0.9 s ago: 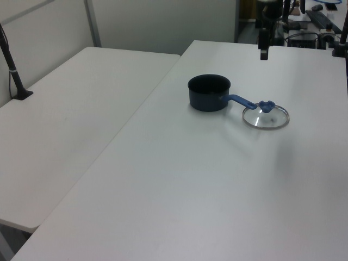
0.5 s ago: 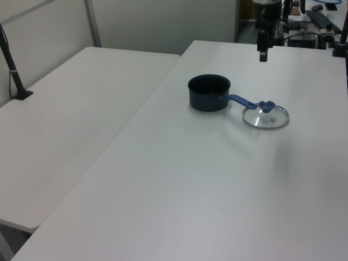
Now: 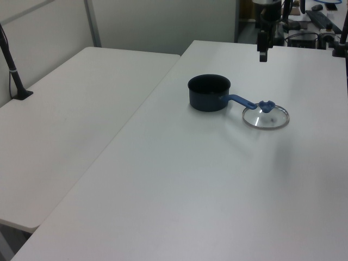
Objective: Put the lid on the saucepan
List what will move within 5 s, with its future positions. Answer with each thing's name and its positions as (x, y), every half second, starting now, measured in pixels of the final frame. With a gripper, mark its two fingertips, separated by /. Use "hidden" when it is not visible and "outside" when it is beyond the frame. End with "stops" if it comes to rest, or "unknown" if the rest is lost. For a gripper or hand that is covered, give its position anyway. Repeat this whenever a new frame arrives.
glass lid with blue knob: (266, 115) (266, 115) (266, 115) (266, 115) (266, 115) (266, 114) (269, 102) (263, 74) (242, 66) (220, 69) (209, 79)
gripper: (269, 49)/(264, 62) (271, 60)/(274, 72) (275, 85)/(281, 97) (271, 96)/(276, 109) (268, 102)/(272, 114) (269, 104)/(271, 112) (273, 95)/(274, 103) (270, 65)/(270, 71) (247, 56)/(243, 62) (228, 61)/(222, 67) (217, 72)/(210, 78)

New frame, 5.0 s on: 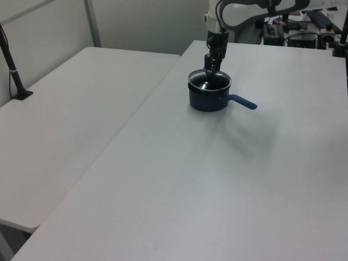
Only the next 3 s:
gripper: (217, 72)/(210, 78) (215, 73)/(209, 79) (216, 75)/(209, 81) (217, 74)/(209, 81) (215, 74)/(209, 80) (219, 58)/(208, 67) (244, 41)/(234, 50)

